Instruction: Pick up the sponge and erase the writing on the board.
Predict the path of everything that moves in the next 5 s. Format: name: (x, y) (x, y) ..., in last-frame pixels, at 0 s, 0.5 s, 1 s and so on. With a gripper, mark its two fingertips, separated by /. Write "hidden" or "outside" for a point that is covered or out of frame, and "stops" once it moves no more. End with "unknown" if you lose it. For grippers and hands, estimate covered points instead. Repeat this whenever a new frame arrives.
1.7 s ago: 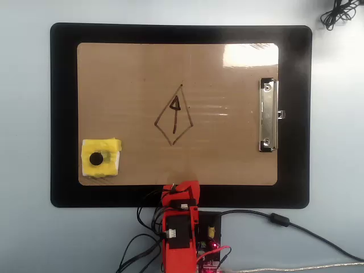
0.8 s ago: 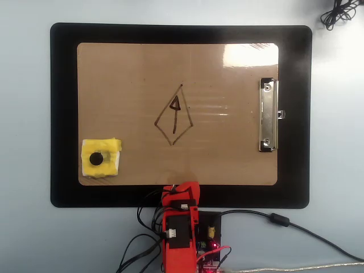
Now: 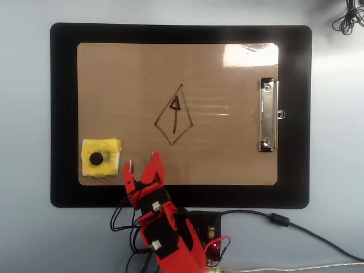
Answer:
yellow sponge with black knob: (101, 158) (101, 158) (101, 158) (101, 158) (101, 158) (101, 158) (104, 159) (121, 156) (169, 152) (179, 155) (181, 161)
red robot gripper: (130, 161)/(154, 152) (98, 164)/(119, 150) (79, 165)/(99, 147) (83, 161)/(101, 144) (86, 158)/(101, 140) (87, 156)/(99, 141) (91, 156)/(98, 147) (109, 150)/(117, 143) (162, 140)/(170, 138) (172, 142)/(181, 141) (175, 147)/(185, 146)

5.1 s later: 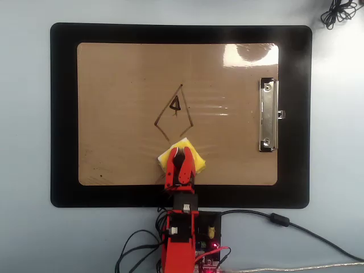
yellow sponge with black knob: (182, 162) (182, 149) (186, 131) (194, 113) (193, 148) (191, 142) (187, 129) (182, 105) (173, 117) (172, 148) (172, 140)
red robot gripper: (176, 148)/(185, 147) (177, 134)/(186, 133) (181, 117)/(190, 116) (189, 98)/(198, 98) (189, 134)/(198, 134) (186, 128)/(195, 127) (183, 116)/(192, 115) (176, 91)/(185, 90) (166, 103)/(175, 101) (164, 134)/(173, 132) (165, 127)/(174, 125)

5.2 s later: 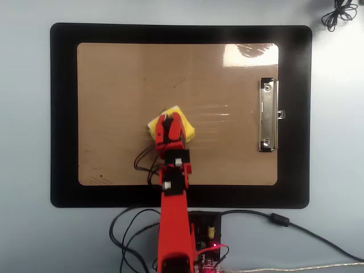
yellow sponge with black knob: (171, 128) (162, 119) (156, 110) (159, 143) (164, 158) (176, 131) (174, 109) (181, 85) (152, 140) (109, 161) (97, 163)
red robot gripper: (164, 115)/(173, 113) (152, 105)/(161, 102) (146, 97)/(155, 94) (149, 129)/(158, 126) (155, 145)/(164, 142) (169, 118)/(178, 116) (168, 96)/(177, 94) (175, 72)/(184, 70) (144, 126)/(153, 124) (98, 148)/(107, 143) (84, 151)/(92, 145)

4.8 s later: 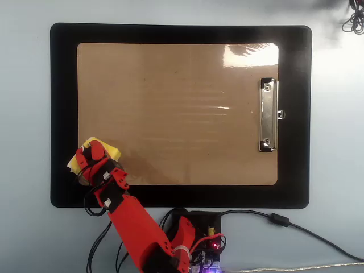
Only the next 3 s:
yellow sponge with black knob: (94, 160) (101, 167) stops
red robot gripper: (81, 148)/(90, 142) (88, 155)/(96, 150) (77, 151)/(96, 140) (110, 140)/(132, 131) (153, 127)/(176, 123) (162, 155)/(180, 152) (171, 183)/(183, 182)

